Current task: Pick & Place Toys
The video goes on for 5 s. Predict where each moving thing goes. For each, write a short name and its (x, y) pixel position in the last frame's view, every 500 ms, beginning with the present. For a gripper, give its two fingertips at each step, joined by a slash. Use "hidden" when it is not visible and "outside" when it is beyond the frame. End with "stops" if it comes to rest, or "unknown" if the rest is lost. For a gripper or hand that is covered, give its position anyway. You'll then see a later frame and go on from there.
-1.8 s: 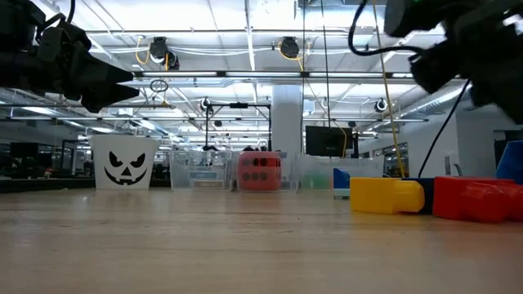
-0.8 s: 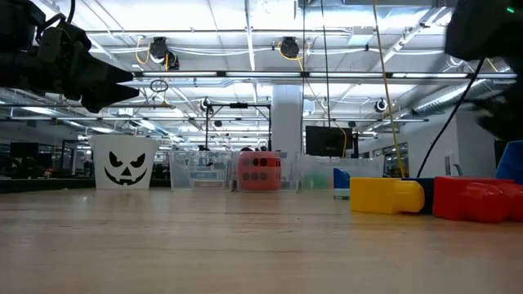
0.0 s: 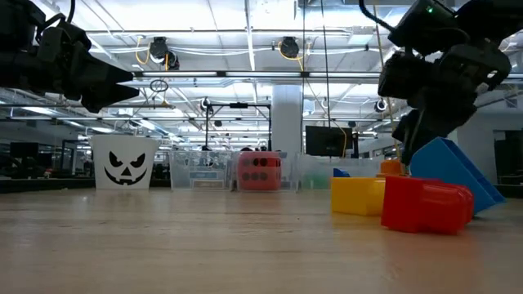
dark blue block: hidden hidden hidden hidden hidden hidden (372, 99) (346, 119) (348, 148) hidden hidden
robot's right gripper: (405, 129)/(401, 138) (437, 155)/(414, 164) (448, 177)/(426, 177) (440, 152)/(417, 159) (457, 179)/(435, 181) (450, 174)/(433, 177) (367, 90)/(364, 104) (343, 122)/(353, 127) (346, 151)/(359, 154) (343, 125)/(353, 133) (458, 79)/(435, 99)

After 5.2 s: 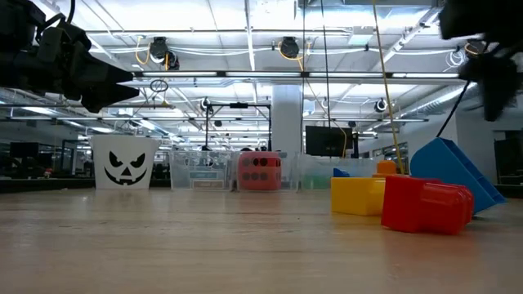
green block: hidden hidden hidden hidden (375, 110) (336, 94) (324, 106) (341, 131) (353, 146) (365, 161) hidden
robot's right gripper: (520, 64)/(487, 94) outside outside outside (416, 113)/(407, 112) (316, 81)/(316, 79) (323, 108)/(328, 105) (350, 141)/(356, 140) (357, 151)/(363, 149) (354, 147)/(364, 146) (348, 108)/(357, 112)

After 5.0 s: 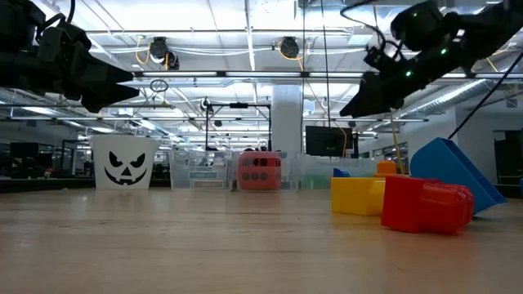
small yellow block: hidden hidden hidden hidden (353, 157) (328, 136) (325, 151) (323, 169) (322, 172) stops
robot's right gripper: (347, 110)/(357, 113) (365, 141)/(376, 146) (372, 175)/(387, 175) (369, 177)/(379, 177) (348, 143)/(353, 144) (326, 127)/(331, 127) (326, 163)/(332, 163) (321, 160)/(332, 160) (343, 110)/(349, 114) (389, 114)/(380, 117) (394, 163)/(388, 161)

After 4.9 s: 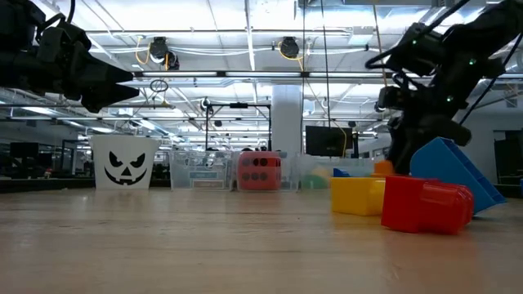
small green block: hidden hidden hidden hidden hidden (342, 129) (352, 148) (362, 167) (366, 171) stops
orange block: (383, 180) (348, 180) stops
robot's right gripper: (395, 160)/(388, 158) (389, 174)/(383, 175) (389, 174)/(383, 173) (388, 179)/(386, 178) (377, 162)/(377, 162) (342, 110)/(343, 110) (361, 143)/(362, 143) (356, 148)/(363, 146) (342, 120)/(354, 121) (336, 127)/(344, 131) (342, 169)/(349, 168)

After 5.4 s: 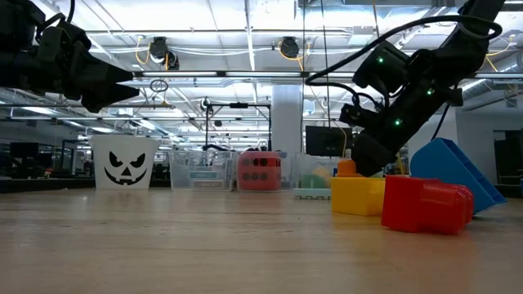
small blue block: (343, 179) (334, 151) (334, 142) (336, 161) (336, 177) (336, 178) (336, 178) hidden hidden (336, 178) (336, 178)
flat white toy piece: (317, 194) (317, 194) (317, 194) (317, 194) (317, 194) (317, 194) (317, 194) (318, 180) (320, 147) (323, 114) (345, 160)
orange block: (347, 180) (347, 180) (347, 180) (347, 180) (347, 180) (347, 180) (347, 180) hidden hidden (328, 189) (328, 189)
robot's right gripper: (344, 175)/(349, 174) (334, 149)/(337, 149) (338, 130)/(343, 131) (335, 154)/(342, 155) (327, 142)/(338, 144) (317, 118)/(318, 128) (321, 167)/(320, 173) (327, 184)/(325, 185) (317, 143)/(316, 145) (330, 112)/(332, 113) (352, 160)/(357, 160)

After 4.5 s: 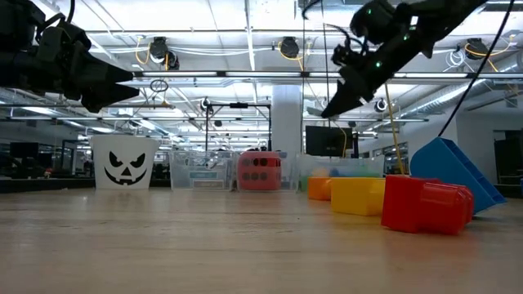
flat white toy piece: (323, 114) (345, 160) (350, 171) (350, 171) hidden hidden (350, 171) stops
orange block: (328, 189) (328, 189) (328, 189) (328, 189) (328, 189) (328, 189) (321, 158) (317, 131) (317, 138) (316, 159) (318, 163)
robot's right gripper: (330, 112)/(332, 113) (352, 160)/(357, 160) (338, 144)/(349, 144) (349, 102)/(348, 110) (347, 163)/(340, 163) (340, 183)/(331, 184) (328, 155)/(325, 156) (325, 106)/(326, 106) (323, 144)/(325, 144) (326, 159)/(330, 158) (327, 132)/(335, 133)

